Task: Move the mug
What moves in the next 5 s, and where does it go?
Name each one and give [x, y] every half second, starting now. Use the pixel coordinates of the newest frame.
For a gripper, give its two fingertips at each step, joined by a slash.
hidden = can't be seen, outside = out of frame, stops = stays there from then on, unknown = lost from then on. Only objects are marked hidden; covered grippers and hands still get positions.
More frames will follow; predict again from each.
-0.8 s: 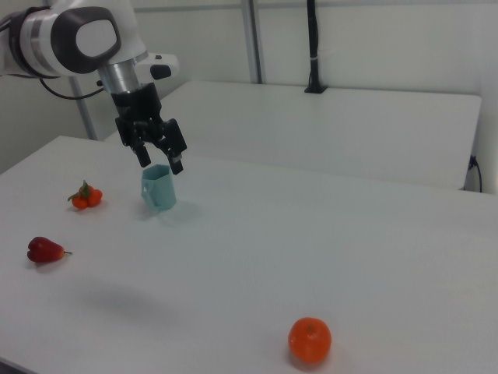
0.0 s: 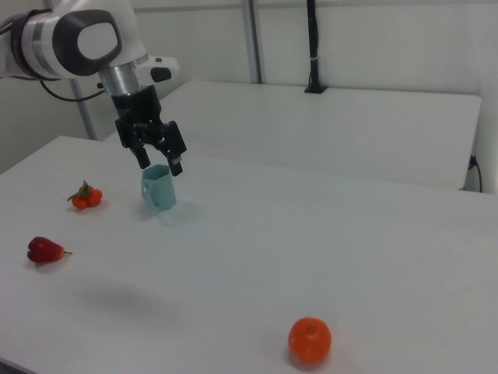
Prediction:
teal mug: [159, 188] [159, 188] [159, 188] [159, 188] [160, 187] [163, 185] [179, 181] [191, 189] [187, 216] [182, 243] [179, 253]
gripper: [178, 174]/[149, 168] [167, 167]/[137, 161] [153, 182]/[124, 177] [160, 201]/[135, 195] [160, 203]/[143, 200] [155, 201]/[149, 200] [172, 194]/[166, 192] [195, 196]/[188, 195] [177, 235]/[171, 233] [169, 258]/[163, 256] [167, 265]/[158, 262]

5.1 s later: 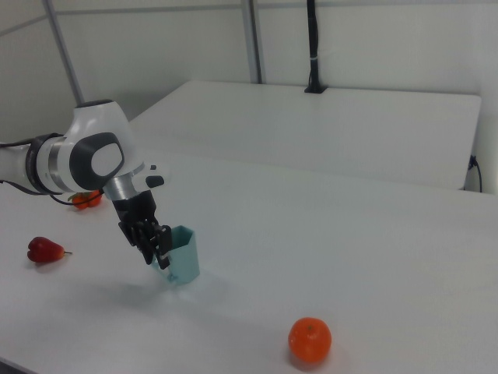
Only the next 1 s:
gripper: [167, 267]/[155, 263] [166, 260]/[142, 255] [165, 181]/[135, 179]

